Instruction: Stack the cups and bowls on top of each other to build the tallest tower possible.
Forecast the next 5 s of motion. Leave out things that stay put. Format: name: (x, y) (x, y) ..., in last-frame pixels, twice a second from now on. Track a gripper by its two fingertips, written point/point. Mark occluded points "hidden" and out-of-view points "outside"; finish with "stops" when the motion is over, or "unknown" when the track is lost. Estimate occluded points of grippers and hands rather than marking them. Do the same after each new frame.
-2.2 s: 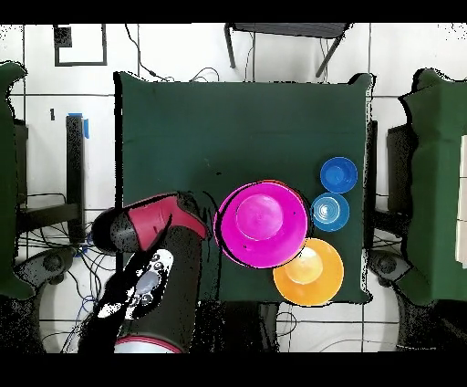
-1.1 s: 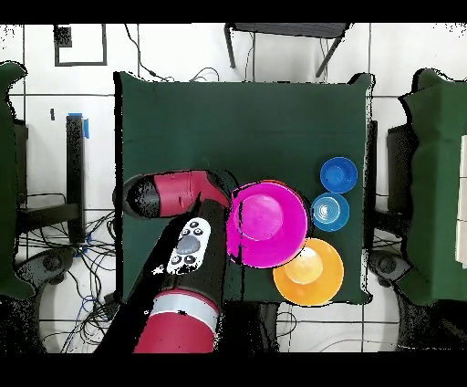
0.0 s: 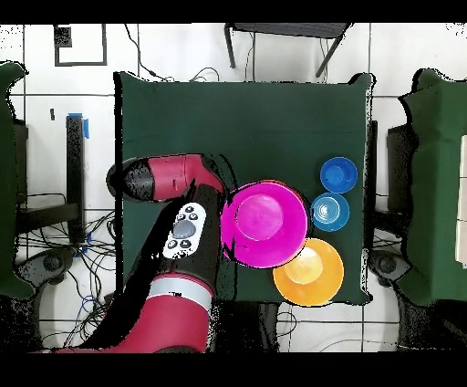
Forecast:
gripper: (181, 167)/(194, 172) (183, 155)/(196, 161) (191, 150)/(204, 156) (204, 143)/(216, 150) (211, 140)/(223, 148) (203, 138)/(215, 145) (207, 131)/(219, 138) (226, 132)/(238, 138) (236, 131)/(248, 137) (260, 133)/(273, 138) (290, 141)/(303, 145)

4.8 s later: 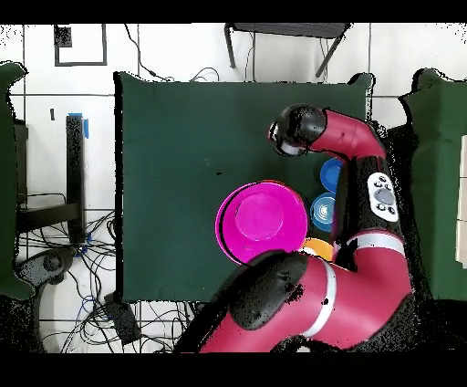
gripper: (280, 137)/(293, 141) (300, 147)/(313, 151) (307, 152)/(321, 157) (314, 165)/(328, 170) (318, 168)/(331, 172) (317, 165)/(331, 168) (312, 165)/(325, 168) (320, 165)/(321, 165) (321, 164)/(322, 164) (316, 161)/(316, 161) (308, 158)/(308, 158)

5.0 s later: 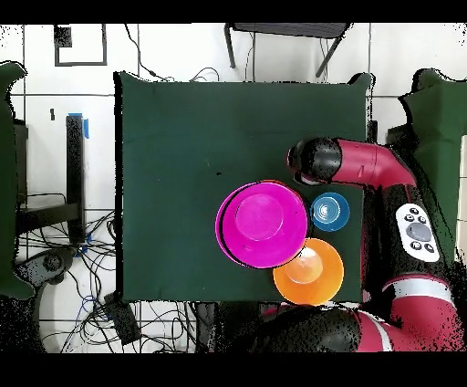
dark blue cup: hidden hidden hidden hidden hidden (339, 195) (350, 196) (353, 200) (355, 202) (348, 203) (315, 205)
gripper: (307, 158)/(307, 158) (316, 156)/(316, 156) (317, 161)/(317, 161) (316, 172)/(316, 172) (322, 182)/(322, 182) (321, 190)/(321, 190) (329, 191)/(329, 191) (331, 194)/(331, 194) (334, 196)/(334, 196) (327, 196)/(327, 196) (294, 200)/(294, 200)

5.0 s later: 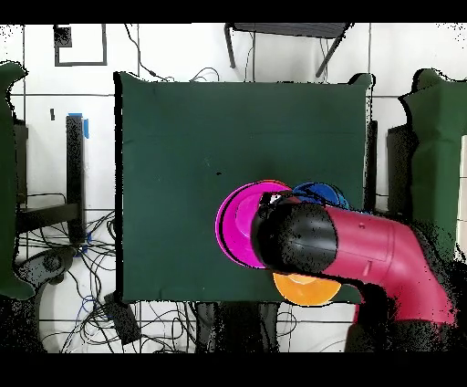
dark blue cup: (315, 205) (301, 213) (301, 212) (296, 210) (290, 210) (287, 211) (281, 210) (278, 214) (273, 229) hidden (149, 266)
magenta bowl: (262, 225) (262, 225) (262, 225) (264, 223) (265, 222) (266, 223) (266, 224) (266, 225) (263, 233) (229, 252) (186, 266)
gripper: (293, 200)/(293, 200) (278, 210)/(278, 210) (277, 209)/(277, 209) (271, 205)/(271, 205) (268, 206)/(268, 206) (264, 207)/(264, 207) (258, 207)/(258, 207) (254, 209)/(256, 209) (245, 210)/(263, 212) (245, 216)/(263, 217) (248, 218)/(266, 221)

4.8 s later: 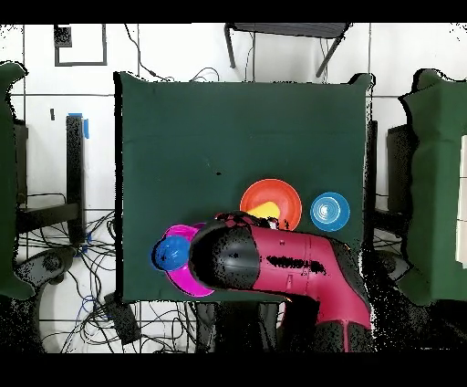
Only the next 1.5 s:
dark blue cup: (172, 253) (115, 287) (112, 290) (81, 294)
magenta bowl: (194, 260) (174, 275) (187, 292) (188, 295)
yellow cup: (262, 215) (258, 210) (256, 201) (257, 207)
purple cup: hidden (200, 250) (209, 272) (213, 281)
gripper: (246, 217)/(264, 219) (250, 220)/(268, 222) (245, 222)/(263, 224) (235, 223)/(252, 225)

